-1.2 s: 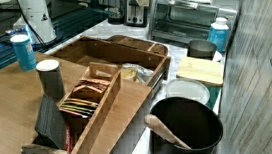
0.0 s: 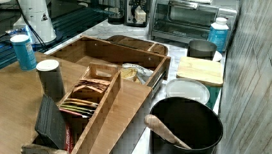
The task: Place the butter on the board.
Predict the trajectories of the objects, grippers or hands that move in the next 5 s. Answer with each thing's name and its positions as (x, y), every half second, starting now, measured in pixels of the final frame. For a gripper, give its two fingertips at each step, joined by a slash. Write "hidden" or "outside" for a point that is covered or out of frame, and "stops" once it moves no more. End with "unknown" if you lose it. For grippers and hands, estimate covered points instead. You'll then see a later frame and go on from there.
stick of butter: (140, 15) (132, 26) (128, 35) (128, 38) (126, 39) stops
black robot gripper: (134, 14)/(144, 14) (126, 25)/(136, 25) (123, 35)/(132, 34) (123, 38)/(132, 37) (121, 38)/(131, 38) (119, 39)/(130, 39) (116, 38)/(130, 39) (112, 37)/(130, 39) stops

